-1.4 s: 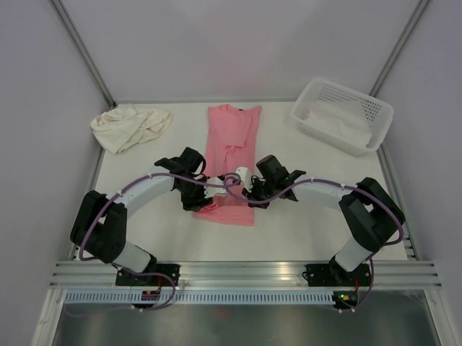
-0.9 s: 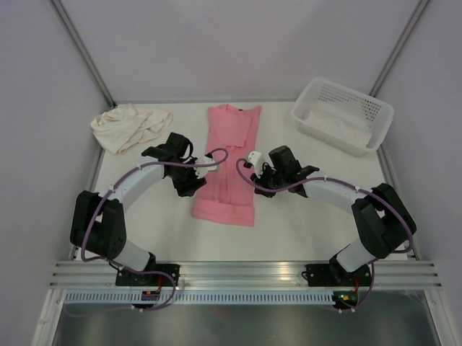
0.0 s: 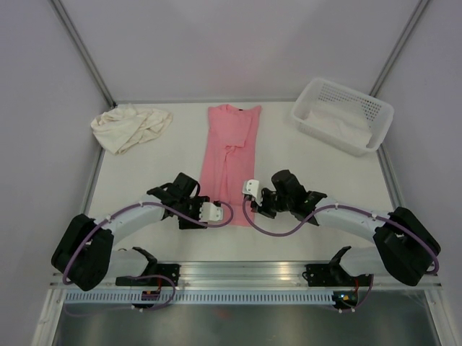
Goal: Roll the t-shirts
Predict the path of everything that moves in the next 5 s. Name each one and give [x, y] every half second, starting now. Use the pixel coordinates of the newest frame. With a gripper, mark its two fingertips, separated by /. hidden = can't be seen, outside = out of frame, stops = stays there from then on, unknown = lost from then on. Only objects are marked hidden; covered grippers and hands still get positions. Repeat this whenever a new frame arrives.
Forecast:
pink t-shirt: [230, 166] [230, 166] [230, 166] [230, 166] [230, 166] [230, 166] [228, 171] [226, 175] stops
robot's left gripper: [198, 212]/[196, 226] [199, 209]/[198, 214] [198, 210]/[198, 214] [194, 201]/[195, 215] [196, 210]/[195, 224] [198, 214]/[197, 222] [196, 220]/[196, 220] [193, 234]/[193, 234] [195, 214]/[195, 214] [197, 205]/[197, 206] [195, 198]/[196, 200]
robot's right gripper: [251, 211]/[251, 208] [254, 229]/[252, 220] [249, 229]/[246, 219] [247, 222]/[247, 222] [247, 222]/[247, 222] [248, 221]/[248, 221] [251, 223]/[251, 223] [256, 229]/[256, 229] [253, 215]/[253, 215] [251, 205]/[252, 201] [247, 206]/[248, 203]

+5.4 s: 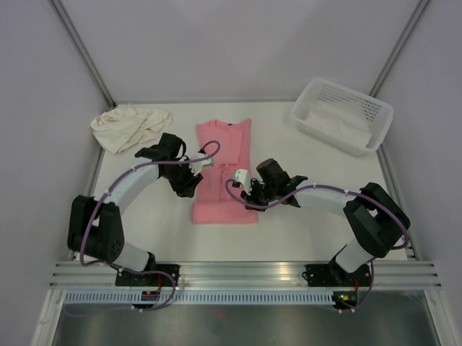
pink t-shirt: [224, 173] [224, 173] [224, 173] [224, 173] [224, 173] [224, 173] [225, 174] [225, 180] stops
robot's left gripper: [190, 189]/[193, 195] [196, 210]/[198, 223] [198, 209]/[200, 220] [198, 208]/[200, 218] [197, 206]/[199, 219] [195, 213]/[196, 227] [200, 217]/[200, 218] [195, 230]/[195, 230] [193, 224]/[193, 224] [193, 213]/[193, 213] [193, 203]/[195, 206]
robot's right gripper: [246, 207]/[246, 206] [250, 210]/[251, 205] [254, 225]/[253, 215] [255, 220]/[255, 220] [255, 225]/[254, 217] [253, 224]/[252, 216] [252, 219]/[252, 219] [253, 226]/[253, 226] [252, 222]/[252, 222] [249, 208]/[249, 205] [250, 197]/[253, 192]

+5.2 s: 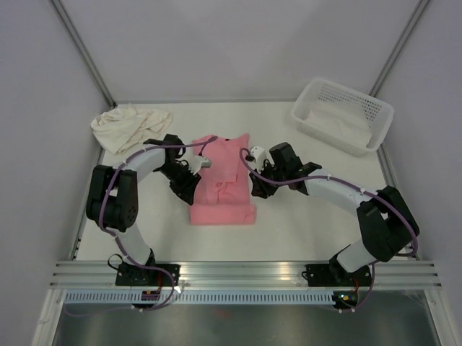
robot's left gripper: [190, 200]/[192, 203] [179, 205]/[185, 209] [187, 206]/[194, 211] [195, 210]/[195, 210] [190, 206]/[190, 206] [190, 206]/[190, 206] [190, 207]/[190, 207] [188, 202]/[188, 202] [188, 202]/[188, 202] [186, 199]/[190, 204] [183, 186]/[189, 192]
robot's right gripper: [252, 194]/[255, 190] [258, 213]/[262, 211] [252, 218]/[258, 216] [251, 220]/[251, 220] [253, 215]/[253, 215] [252, 226]/[255, 223] [246, 220]/[246, 220] [246, 216]/[246, 216] [250, 218]/[250, 218] [251, 217]/[254, 214] [246, 190]/[249, 186]

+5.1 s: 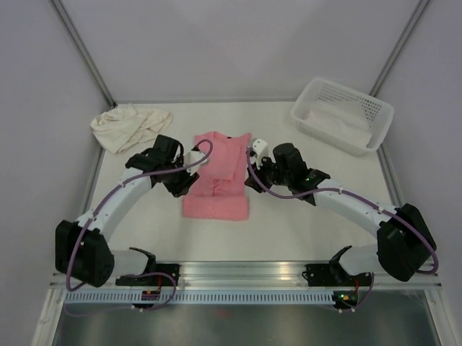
pink t-shirt: [219, 178] [219, 178] [219, 178] [219, 178] [219, 178] [219, 178] [220, 185] [221, 195] stops
robot's left gripper: [182, 185]/[187, 193] [182, 211]/[183, 224] [187, 213]/[187, 223] [189, 212]/[189, 212] [191, 213]/[191, 213] [191, 212]/[191, 212] [190, 220]/[190, 220] [190, 218]/[190, 218] [192, 204]/[193, 208] [187, 188]/[192, 194] [180, 211]/[187, 221]
robot's right gripper: [245, 183]/[248, 178] [244, 187]/[248, 179] [243, 193]/[247, 185] [243, 206]/[246, 197] [242, 223]/[242, 211] [242, 212]/[242, 210] [246, 223]/[246, 223] [247, 220]/[247, 220] [249, 201]/[251, 198] [253, 194]/[256, 190] [255, 207]/[259, 205]

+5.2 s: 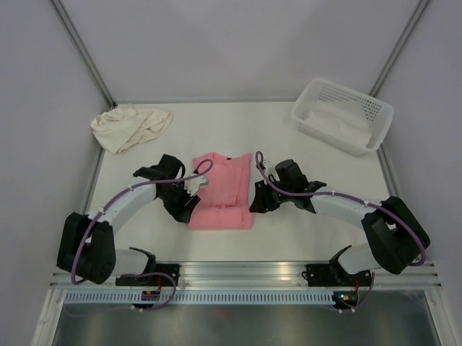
pink t-shirt: [221, 193] [221, 192] [221, 191] [221, 190] [221, 190] [221, 188] [221, 185] stops
robot's left gripper: [182, 213]/[189, 221] [191, 214]/[191, 214] [187, 211]/[187, 211] [188, 209]/[188, 209] [188, 209]/[188, 209] [188, 209]/[188, 209] [186, 204]/[186, 204] [187, 202]/[191, 205] [179, 196]/[185, 203] [195, 211]/[196, 228] [196, 206]/[196, 222]
robot's right gripper: [250, 210]/[254, 208] [249, 217]/[249, 217] [254, 215]/[254, 215] [253, 211]/[256, 210] [245, 226]/[249, 224] [245, 219]/[245, 219] [255, 213]/[255, 213] [252, 212]/[254, 211] [259, 208]/[263, 206] [252, 197]/[257, 188] [248, 214]/[250, 202]

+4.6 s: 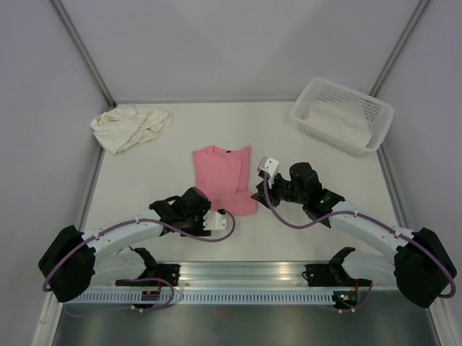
pink t-shirt: [222, 183] [222, 183] [222, 183] [223, 182] [224, 197] [224, 203] [223, 201] [223, 200] [221, 190] [222, 187] [225, 186]
robot's left gripper: [195, 211]/[195, 228] [196, 206]/[196, 221] [194, 209]/[194, 214] [190, 207]/[190, 207] [192, 225]/[192, 225] [196, 215]/[196, 215] [197, 209]/[197, 209] [197, 208]/[197, 208] [189, 193]/[192, 197] [185, 193]/[192, 199] [196, 191]/[196, 191]
robot's right gripper: [251, 197]/[255, 188] [249, 216]/[251, 204] [245, 210]/[245, 198] [242, 203]/[242, 203] [247, 225]/[247, 225] [249, 212]/[250, 205] [243, 221]/[247, 200] [242, 223]/[246, 212] [243, 208]/[243, 208] [239, 202]/[242, 198] [249, 193]/[256, 188]

